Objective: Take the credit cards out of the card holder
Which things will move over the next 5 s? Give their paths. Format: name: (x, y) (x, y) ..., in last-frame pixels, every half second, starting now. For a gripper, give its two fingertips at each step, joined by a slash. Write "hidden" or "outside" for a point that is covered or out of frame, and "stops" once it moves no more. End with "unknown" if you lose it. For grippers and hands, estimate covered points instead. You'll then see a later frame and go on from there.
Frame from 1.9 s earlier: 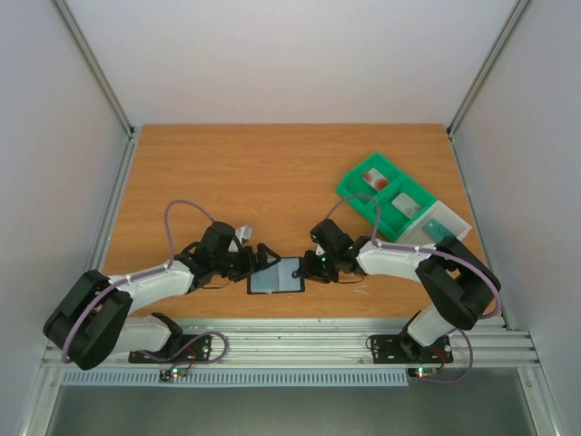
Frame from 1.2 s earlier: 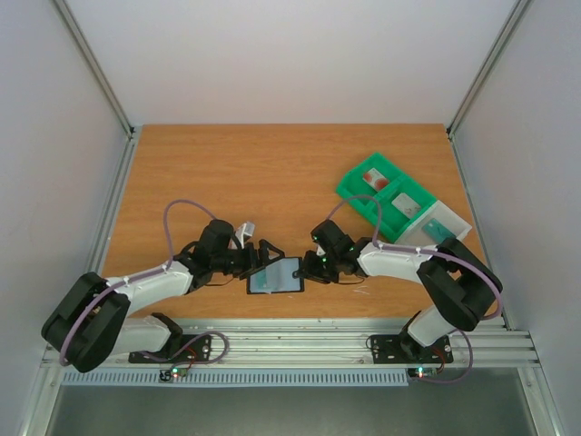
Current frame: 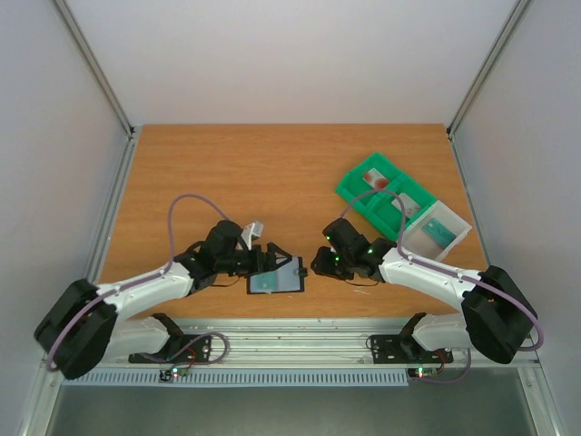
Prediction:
teal VIP card: (266, 275) (266, 275) (266, 275) (267, 275) (270, 274) (266, 274) (266, 274) (268, 273) (271, 273) (277, 272) (282, 272)
robot's left gripper: (271, 264)/(291, 259) (254, 266)/(277, 260) (255, 270)/(278, 263) (254, 273)/(277, 266) (260, 271)/(281, 263) (268, 267)/(286, 258) (255, 272)/(278, 265) (256, 273)/(279, 266) (265, 271)/(285, 264) (273, 271)/(292, 264) (281, 270)/(296, 264)
robot's right gripper: (312, 268)/(323, 266) (299, 275)/(311, 272) (298, 280)/(309, 277) (297, 279)/(308, 276) (295, 279)/(306, 276) (294, 278)/(305, 275) (294, 278)/(305, 275) (294, 278)/(305, 276) (293, 277)/(303, 274) (298, 276)/(309, 273) (304, 270)/(315, 267)

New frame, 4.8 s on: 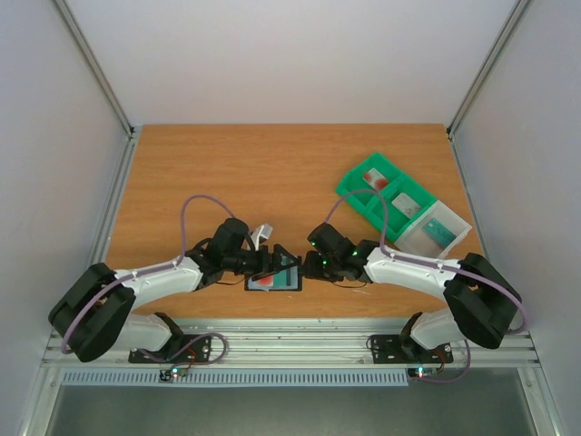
red and white card: (262, 273) (263, 273) (263, 272) (263, 272) (263, 271) (263, 271) (263, 270) (276, 267) (287, 266) (287, 273) (286, 278)
robot's left gripper: (280, 270)/(298, 264) (273, 267)/(284, 264) (262, 268)/(269, 265) (254, 270)/(254, 270) (254, 274)/(254, 274) (254, 274)/(254, 274) (254, 274)/(254, 274) (254, 274)/(254, 274) (253, 270)/(261, 268) (264, 263)/(274, 263) (272, 268)/(273, 268)
robot's right gripper: (303, 271)/(314, 268) (301, 269)/(308, 267) (288, 272)/(293, 271) (273, 269)/(279, 268) (271, 269)/(277, 267) (269, 269)/(273, 267) (269, 266)/(269, 266) (280, 263)/(280, 263) (293, 260)/(293, 260) (290, 268)/(290, 268) (290, 272)/(290, 272)

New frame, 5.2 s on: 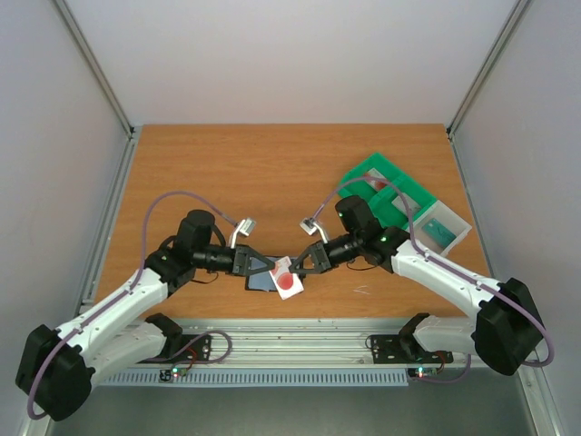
red and white card: (286, 278) (287, 270) (281, 242) (272, 231) (269, 228) (268, 227) (267, 226) (270, 224) (296, 202) (340, 186) (369, 179)
robot's left gripper: (274, 267)/(274, 267) (273, 259)/(273, 259) (266, 237)/(266, 237) (256, 227)/(256, 227) (253, 227)/(253, 227) (252, 227)/(252, 227) (251, 228)/(251, 228) (240, 240)/(255, 226) (224, 241)/(248, 233) (223, 244)/(250, 240) (225, 245)/(252, 242)
robot's right gripper: (291, 271)/(291, 270) (291, 261)/(296, 254) (292, 246)/(299, 245) (283, 238)/(286, 238) (280, 239)/(283, 239) (276, 240)/(279, 240) (278, 239)/(278, 239) (279, 238)/(279, 238) (299, 216)/(299, 216) (350, 193)/(350, 193) (372, 183)/(372, 183)

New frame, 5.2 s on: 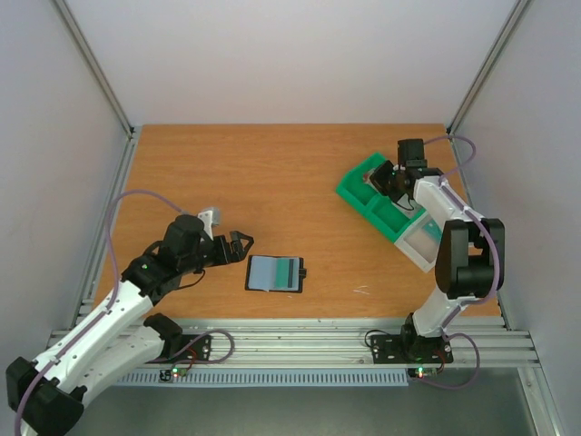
robot's left gripper: (225, 246)/(252, 242) (226, 246)/(253, 243) (226, 247)/(253, 244) (226, 247)/(253, 244) (226, 249)/(254, 245) (238, 258)/(262, 253) (257, 269)/(272, 265) (263, 272)/(274, 268) (268, 273)/(276, 268) (270, 273)/(277, 269) (276, 274)/(281, 271)
robot's right gripper: (374, 182)/(374, 182) (380, 180)/(380, 180) (378, 178)/(379, 179) (379, 175)/(383, 178) (381, 176)/(387, 180) (378, 176)/(385, 180) (351, 211)/(357, 213) (314, 247)/(320, 246) (298, 264)/(304, 263) stops

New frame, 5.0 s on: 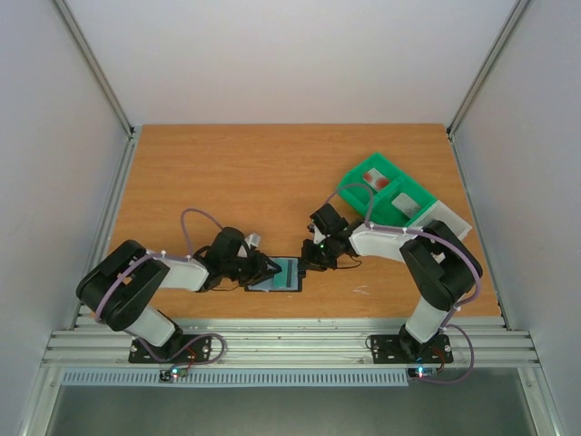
teal VIP card: (282, 273) (280, 273) (276, 273) (271, 272) (267, 265) (270, 250) (280, 247) (288, 247) (290, 245) (292, 245) (296, 245)
robot's left gripper: (276, 274)/(281, 271) (277, 274)/(277, 274) (270, 273)/(270, 273) (266, 272)/(266, 272) (261, 264)/(261, 264) (260, 247)/(260, 247) (272, 248)/(272, 248) (281, 251)/(281, 251) (283, 250)/(283, 250) (285, 250)/(285, 250) (278, 240)/(289, 256)
robot's right gripper: (299, 267)/(303, 267) (299, 267)/(302, 266) (299, 266)/(302, 266) (302, 266)/(305, 266) (304, 256)/(309, 255) (303, 233)/(310, 234) (309, 235)/(316, 237) (306, 236)/(313, 240) (303, 235)/(311, 240) (298, 236)/(305, 240) (301, 241)/(301, 241)

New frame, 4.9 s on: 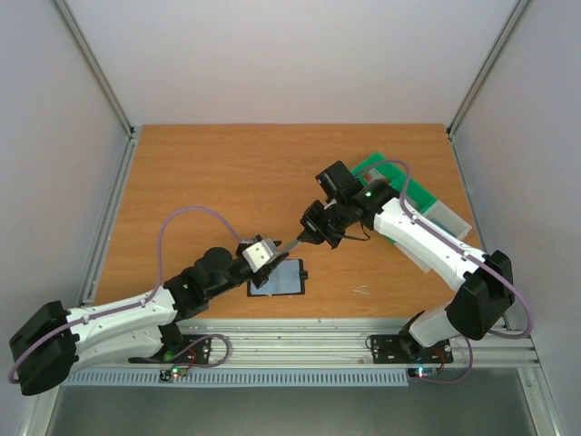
teal VIP card: (293, 244) (305, 246) (305, 249) (309, 244) (312, 239) (317, 236) (325, 235) (342, 227) (373, 215) (394, 219) (415, 225)
robot's left gripper: (281, 244)/(287, 254) (270, 238)/(288, 254) (274, 247)/(288, 250) (291, 244)/(293, 243) (297, 242)/(297, 242) (302, 239)/(302, 239) (299, 240)/(303, 237) (275, 234)/(292, 236) (260, 245)/(283, 253) (257, 247)/(280, 258) (258, 248)/(282, 260)
robot's right gripper: (300, 239)/(300, 239) (313, 241)/(313, 241) (315, 242)/(315, 242) (316, 235)/(317, 235) (318, 249)/(324, 247) (326, 250)/(326, 250) (333, 250)/(333, 250) (351, 240)/(351, 240) (373, 228)/(373, 228) (416, 227)/(416, 227) (433, 232)/(433, 232)

